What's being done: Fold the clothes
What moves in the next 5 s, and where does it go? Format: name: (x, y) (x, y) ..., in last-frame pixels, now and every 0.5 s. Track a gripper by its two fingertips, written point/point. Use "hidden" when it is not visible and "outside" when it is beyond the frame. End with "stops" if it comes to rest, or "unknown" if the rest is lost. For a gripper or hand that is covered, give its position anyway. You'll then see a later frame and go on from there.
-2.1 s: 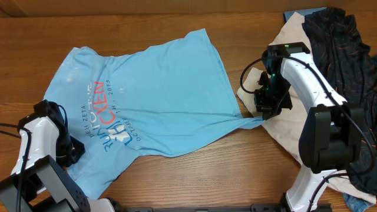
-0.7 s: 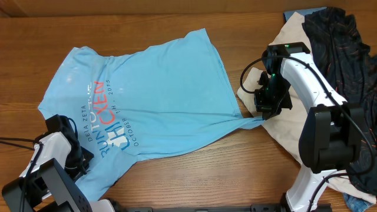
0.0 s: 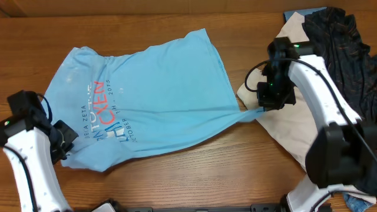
light blue printed t-shirt: (144, 103) (144, 102) (144, 101) (149, 107) (149, 98) (133, 30) (149, 31) (162, 62) (158, 77) (153, 95) (152, 92)
robot's left gripper: (67, 150)/(67, 150) (44, 152)/(44, 152) (43, 144)/(43, 144) (5, 111)/(5, 111) (9, 82)/(9, 82) outside (34, 35)/(34, 35) (67, 88)/(67, 88) (61, 114)/(61, 114) (62, 142)/(62, 142) (57, 135)/(58, 135)
robot's right gripper: (266, 110)/(266, 110) (274, 109)/(274, 109) (274, 97)/(274, 97) (316, 53)/(316, 53) (290, 42)/(290, 42) outside (292, 26)/(292, 26) (275, 80)/(275, 80) (266, 103)/(266, 103) (273, 120)/(273, 120) (268, 102)/(269, 102)

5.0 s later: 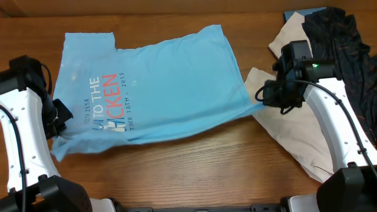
light blue printed t-shirt: (152, 92) (151, 90) (151, 90) (151, 90) (151, 90) (151, 90) (152, 86) stops
robot's left gripper: (57, 135)/(58, 135) (62, 128)/(64, 126) (75, 152)/(83, 147) (77, 168)/(91, 156) (80, 161)/(89, 152) (83, 157)/(83, 157) (52, 114)/(52, 114) (48, 99)/(48, 99) (58, 98)/(58, 98) (60, 102)/(62, 101) (59, 106)/(59, 106)
robot's right gripper: (268, 102)/(269, 102) (264, 85)/(264, 85) (262, 89)/(262, 89) (262, 90)/(262, 90) (262, 91)/(262, 91) (262, 90)/(262, 90) (261, 78)/(261, 78) (261, 71)/(261, 71) (258, 71)/(258, 71) (249, 70)/(249, 70) (246, 70)/(246, 70)

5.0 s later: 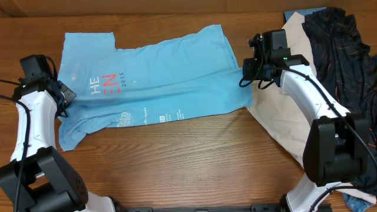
light blue printed t-shirt: (151, 84) (151, 84) (151, 84) (151, 84) (151, 84) (151, 84) (151, 84) (151, 84) (151, 84) (151, 84) (171, 85)
beige garment: (300, 108) (300, 108) (300, 108) (303, 108) (305, 107) (307, 107) stops
robot's left gripper: (59, 106)/(59, 106) (53, 111)/(55, 109) (50, 113)/(58, 106) (73, 108)/(79, 103) (82, 114)/(90, 108) (84, 138)/(93, 132) (88, 156)/(97, 150) (86, 157)/(96, 151) stops
robot's right gripper: (246, 70)/(246, 70) (239, 74)/(239, 74) (244, 79)/(258, 79) (255, 99)/(258, 100) (297, 90)/(303, 93) (286, 71)/(295, 74) (251, 94)/(265, 96) (243, 104)/(256, 106) (242, 106)/(253, 109) (250, 108)/(250, 108) (274, 113)/(274, 113)

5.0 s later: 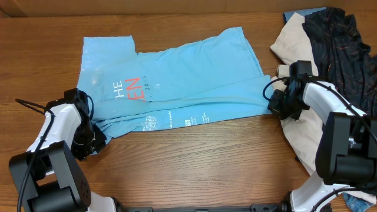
light blue printed t-shirt: (171, 85) (171, 85) (170, 86) (168, 86) (170, 89) (175, 93) (177, 95) stops
robot's left gripper: (86, 159)/(97, 152) (88, 159)/(101, 150) (82, 151)/(82, 151) (58, 136)/(61, 134) (69, 131)/(72, 129) (101, 125)/(104, 123) (99, 126)/(101, 124) (85, 101)/(99, 94) (76, 66)/(96, 57) (85, 63)/(102, 55) (89, 62)/(101, 57)
robot's right gripper: (274, 113)/(274, 113) (274, 113)/(274, 113) (274, 113)/(274, 113) (274, 113)/(274, 113) (274, 113)/(274, 113) (277, 129)/(277, 129) (279, 137)/(279, 137) (280, 97)/(297, 106) (277, 93)/(295, 100) stops

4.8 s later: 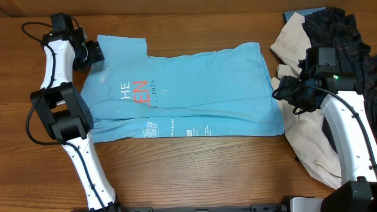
light blue printed t-shirt: (177, 95) (177, 95) (178, 96) (178, 96) (178, 96) (178, 96) (180, 97) (181, 103) (181, 111) (181, 112) (181, 114)
robot's left gripper: (87, 63)/(103, 56) (99, 61)/(99, 61) (98, 63)/(98, 63) (100, 70)/(100, 70) (99, 70)/(100, 70) (98, 75)/(98, 75) (97, 77)/(97, 77) (85, 73)/(86, 73) (83, 92)/(83, 92) (82, 108)/(82, 107) (80, 108)/(80, 108)
robot's right gripper: (277, 93)/(295, 100) (278, 82)/(294, 89) (268, 57)/(283, 60) (253, 43)/(272, 45) (248, 48)/(256, 48) (261, 47)/(262, 47) (273, 49)/(273, 49) (275, 77)/(275, 77) (278, 85)/(278, 85) (278, 106)/(278, 106) (281, 103)/(282, 103)

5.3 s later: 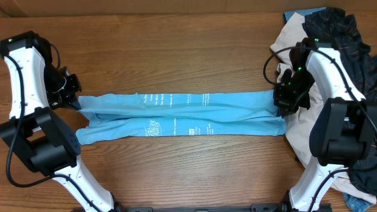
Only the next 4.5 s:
light blue printed t-shirt: (181, 115) (181, 115) (181, 115) (181, 115) (181, 115) (181, 115) (172, 116) (158, 117) (160, 117) (167, 117)
robot's left gripper: (80, 108)/(80, 108) (80, 108)/(80, 108) (80, 109)/(80, 109) (82, 128)/(87, 126) (83, 117)/(84, 116) (118, 106)/(120, 105) (108, 120)/(110, 119) (91, 125)/(92, 124) (94, 118)/(97, 117) (89, 114)/(91, 113)
robot's right gripper: (278, 118)/(278, 118) (275, 117)/(285, 119) (275, 114)/(283, 116) (275, 114)/(283, 116) (274, 114)/(283, 116) (270, 109)/(284, 113) (267, 108)/(286, 113) (254, 109)/(272, 114) (237, 114)/(250, 115) (261, 111)/(261, 111)

